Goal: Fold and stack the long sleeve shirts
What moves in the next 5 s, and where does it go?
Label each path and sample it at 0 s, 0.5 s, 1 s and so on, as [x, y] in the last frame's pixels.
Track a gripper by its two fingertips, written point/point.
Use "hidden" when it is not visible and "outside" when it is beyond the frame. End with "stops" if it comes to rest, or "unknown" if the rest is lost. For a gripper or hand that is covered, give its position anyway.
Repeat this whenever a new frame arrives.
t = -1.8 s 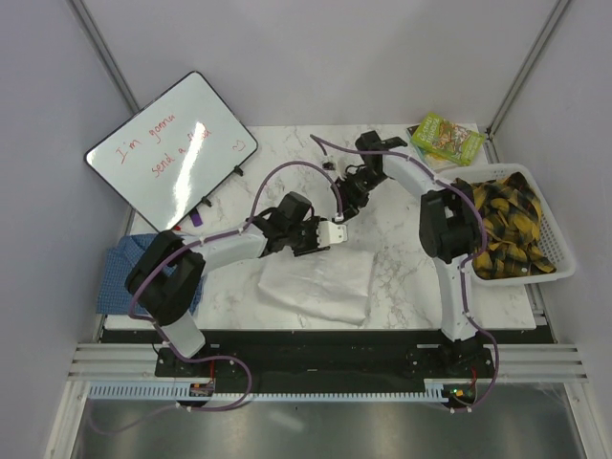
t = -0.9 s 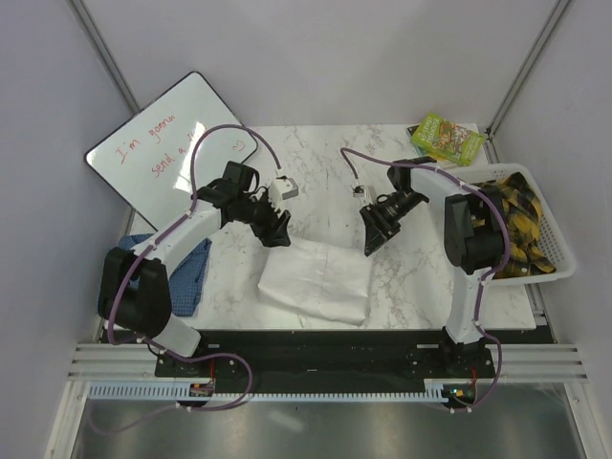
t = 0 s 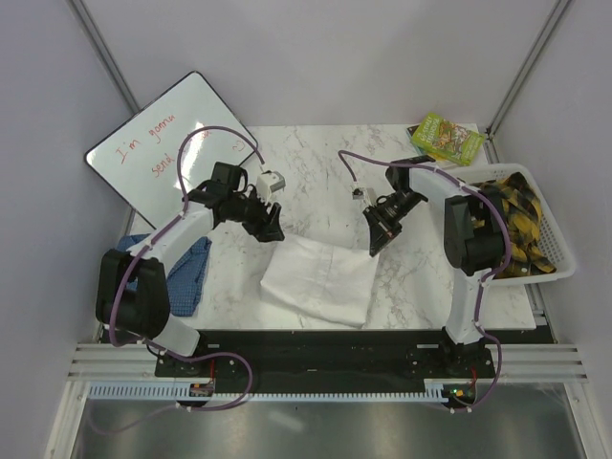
white long sleeve shirt: [321, 279] [328, 271] [333, 268] [333, 268] [331, 266] [326, 243] stops
robot's left gripper: [274, 226]/[284, 238] [276, 238]/[287, 244] [272, 260]/[286, 258] [274, 273]/[287, 266] [278, 275]/[285, 270] [282, 244]/[282, 244] [263, 227]/[274, 221] [285, 268]/[295, 261] [284, 262]/[293, 257] [313, 265]/[319, 262] [301, 272]/[307, 267]
robot's right gripper: [371, 254]/[371, 254] [367, 243]/[367, 243] [362, 235]/[366, 232] [372, 237]/[387, 233] [372, 255]/[384, 254] [366, 235]/[375, 234] [361, 217]/[370, 214] [349, 256]/[356, 259] [354, 261]/[362, 263] [339, 273]/[342, 273] [360, 285]/[363, 287]

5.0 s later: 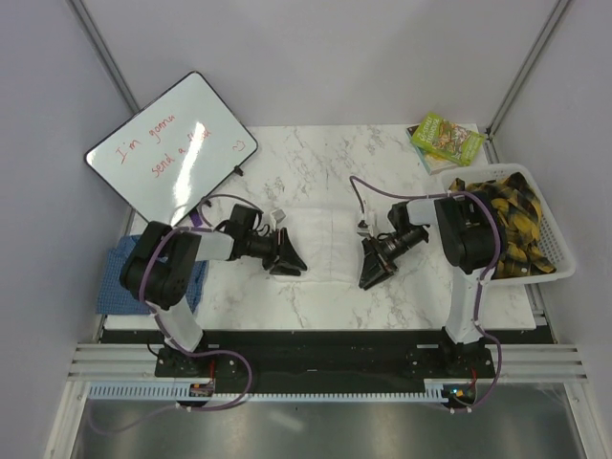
white long sleeve shirt: [325, 244] [325, 244] [342, 251] [342, 259] [334, 266] [327, 273] [327, 273] [327, 272] [318, 257] hidden hidden
robot's left gripper: [301, 272]/[307, 267] [307, 223]/[313, 219] [308, 263]/[315, 258] [271, 249]/[278, 244] [263, 287]/[275, 275] [279, 283]/[291, 271] [288, 281]/[299, 270] [293, 279]/[302, 270] [291, 262]/[291, 262] [268, 203]/[268, 203] [282, 203]/[282, 203]
robot's right gripper: [360, 285]/[363, 287] [343, 223]/[346, 223] [335, 224]/[340, 223] [308, 253]/[310, 246] [306, 253]/[308, 241] [325, 271]/[328, 263] [325, 268]/[329, 262] [325, 268]/[329, 262] [327, 261]/[332, 255] [360, 226]/[366, 223] [375, 221]/[381, 219]

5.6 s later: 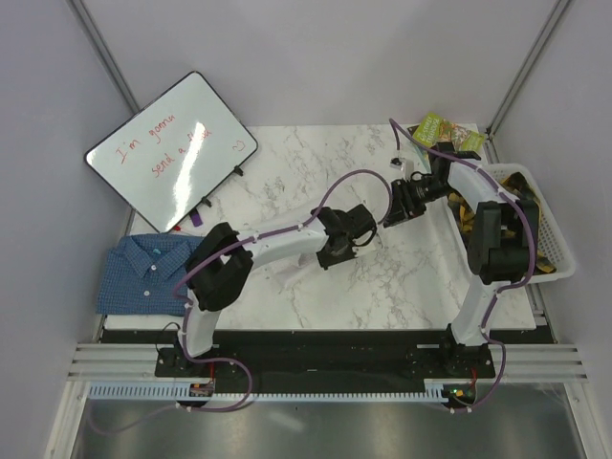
white long sleeve shirt: [311, 244] [316, 248] [315, 248] [313, 250] [311, 249] [311, 250] [314, 256] [319, 259] [326, 262] stops
robot's left gripper: [323, 258]/[324, 262] [293, 204]/[306, 212] [279, 241]/[284, 243] [307, 278]/[317, 286] [278, 233]/[288, 237] [297, 286]/[301, 287] [305, 218]/[320, 220] [272, 229]/[283, 232] [279, 275]/[293, 274] [290, 231]/[302, 234] [296, 236]/[304, 239]
robot's right gripper: [384, 225]/[389, 224] [386, 249]/[391, 246] [366, 266]/[370, 265] [339, 216]/[346, 213] [350, 243]/[357, 240] [363, 247]/[368, 246] [383, 250]/[389, 248] [368, 273]/[371, 272] [360, 214]/[364, 212] [371, 241]/[378, 237] [375, 245]/[382, 242]

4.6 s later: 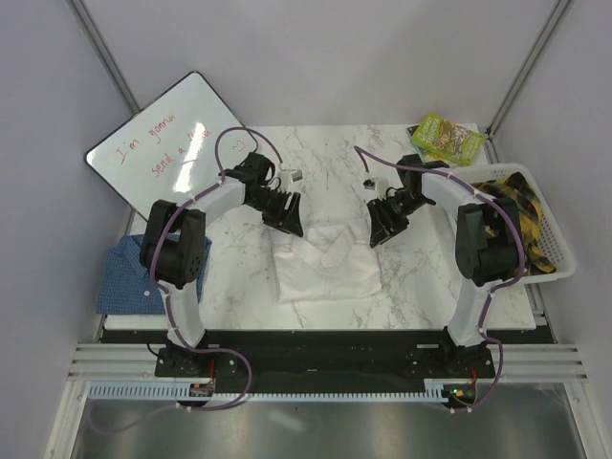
robot's left gripper: [292, 232]/[303, 235] [298, 236]/[302, 238] [301, 220]/[301, 220] [282, 220]/[291, 223] [289, 276]/[297, 272] [270, 270]/[286, 264] [237, 255]/[255, 240] [235, 265]/[254, 245] [236, 269]/[254, 249] [252, 282]/[269, 262] [266, 275]/[279, 253]
robot's right gripper: [371, 245]/[379, 242] [373, 242]/[381, 240] [371, 231]/[378, 228] [370, 243]/[374, 241] [360, 278]/[363, 279] [374, 271]/[378, 271] [312, 267]/[315, 253] [287, 302]/[285, 292] [284, 297]/[283, 295] [283, 283]/[283, 283] [281, 281]/[281, 281]

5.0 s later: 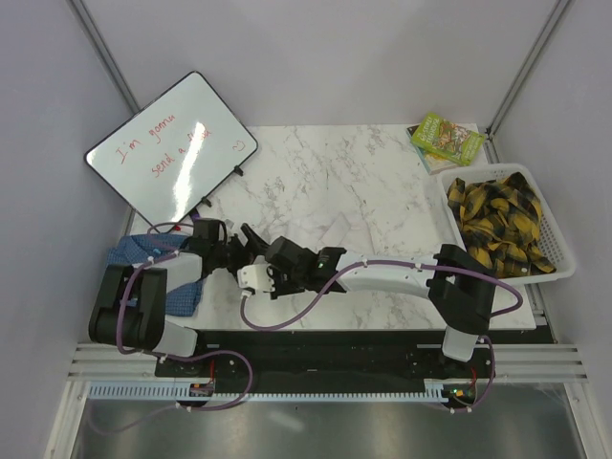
white long sleeve shirt: [323, 255] [323, 255] [323, 255] [297, 258] [262, 261] [218, 263] [191, 256] [176, 258] [168, 262] [160, 265] [152, 266]
robot's left gripper: [266, 275]/[279, 253] [275, 270]/[286, 251] [282, 262]/[289, 249] [272, 251]/[272, 251] [235, 245]/[235, 245] [199, 234]/[199, 234] [184, 231]/[184, 231] [160, 233]/[160, 233] [135, 234]/[135, 234] [116, 249]/[116, 249] [97, 247]/[119, 250]
robot's right gripper: [281, 281]/[281, 281] [275, 275]/[275, 275] [273, 277]/[273, 277] [276, 277]/[275, 263] [297, 250]/[300, 234] [303, 247]/[306, 232] [304, 246]/[307, 233] [307, 248]/[309, 236] stops

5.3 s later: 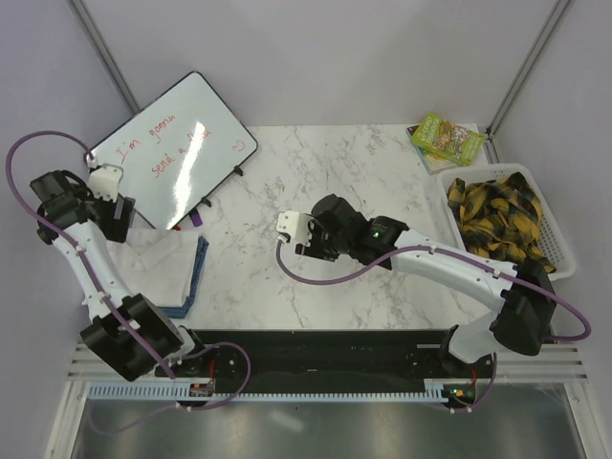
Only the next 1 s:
robot's left gripper: [89, 222]/[124, 230] [181, 197]/[209, 215] [249, 210]/[273, 222]
robot's right gripper: [314, 247]/[317, 233] [353, 224]/[372, 197] [391, 222]/[418, 212]

